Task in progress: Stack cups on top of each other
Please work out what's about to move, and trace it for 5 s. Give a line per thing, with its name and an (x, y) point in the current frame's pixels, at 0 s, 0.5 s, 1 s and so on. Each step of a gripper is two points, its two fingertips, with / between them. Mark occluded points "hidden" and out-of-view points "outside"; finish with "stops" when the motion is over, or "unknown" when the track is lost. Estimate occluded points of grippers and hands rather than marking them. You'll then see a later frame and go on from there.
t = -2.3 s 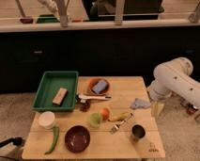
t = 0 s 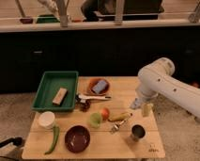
robot's right gripper: (144, 116)/(137, 93) (135, 115)/(127, 93) (141, 117)/(128, 96) (154, 126)/(134, 108) (155, 132)/(132, 118) (153, 133)/(129, 121) (152, 134)/(128, 124) (154, 135)/(129, 126) (153, 136)/(129, 130) (151, 138)/(127, 133) (152, 139)/(128, 134)

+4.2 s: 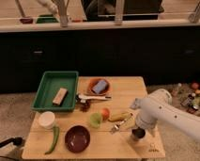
metal cup: (138, 133) (138, 133) (138, 133) (138, 133) (137, 133) (137, 133) (137, 133) (137, 133) (136, 130) (133, 128) (129, 126)
robot's right gripper: (152, 137)/(128, 131) (152, 139)/(128, 134) (149, 140)/(130, 136) (149, 139)/(129, 135) (143, 137)/(134, 135) (140, 136)/(137, 135) (140, 135)/(136, 134) (139, 133)/(137, 133) (138, 132)/(135, 131) (135, 130)/(133, 129) (130, 128)/(128, 128)

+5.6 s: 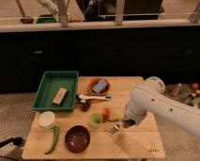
metal cup: (128, 122) (134, 119) (127, 115) (114, 113) (107, 111) (100, 112) (97, 114) (97, 115) (97, 116) stops
robot's right gripper: (129, 124)/(128, 123) (135, 121)/(133, 120) (129, 116)/(127, 116) (114, 113)/(112, 113) (108, 111)/(106, 111) (101, 113)/(99, 113) (98, 115)/(96, 115) (98, 116)/(96, 116) (97, 117)/(96, 117) (100, 119)/(93, 118) (106, 120)/(87, 117)

